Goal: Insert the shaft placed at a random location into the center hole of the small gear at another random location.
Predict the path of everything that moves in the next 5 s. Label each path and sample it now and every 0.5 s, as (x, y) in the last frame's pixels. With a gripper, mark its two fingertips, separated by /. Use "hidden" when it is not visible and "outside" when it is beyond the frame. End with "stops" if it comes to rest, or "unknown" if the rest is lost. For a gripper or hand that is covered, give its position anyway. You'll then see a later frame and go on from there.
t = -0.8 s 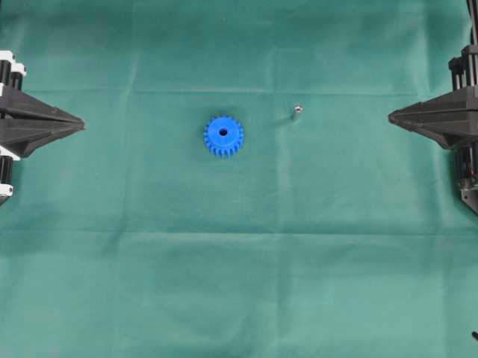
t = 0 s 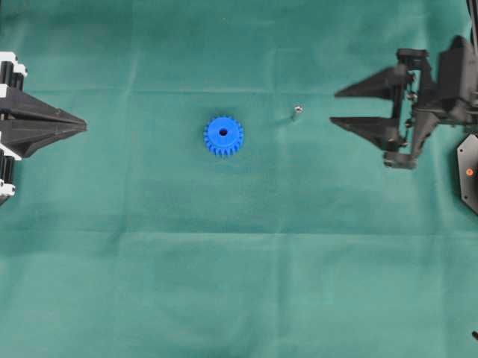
small metal shaft: (297, 113) (297, 113) (297, 113) (297, 113) (297, 113) (296, 104) (294, 96) hidden hidden hidden hidden
right gripper: (335, 95)/(330, 119) (319, 92)/(312, 121) (304, 90)/(294, 123) (296, 92)/(287, 119) (293, 98)/(289, 111) (292, 91)/(289, 100) (290, 84)/(287, 92) (264, 89)/(261, 98) (224, 99)/(221, 109) (217, 103)/(215, 113) (213, 108)/(211, 117)

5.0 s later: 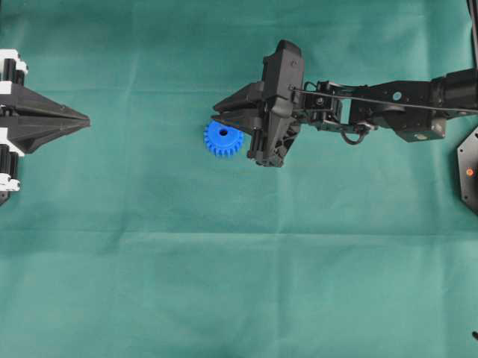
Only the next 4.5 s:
right gripper: (213, 108)/(211, 117) (213, 112)/(211, 121) (213, 109)/(210, 118) (212, 105)/(209, 115) (213, 112)/(210, 121) (214, 118)/(211, 127) (214, 122)/(212, 131) (214, 122)/(212, 131) (215, 115)/(210, 136) (217, 107)/(208, 140)

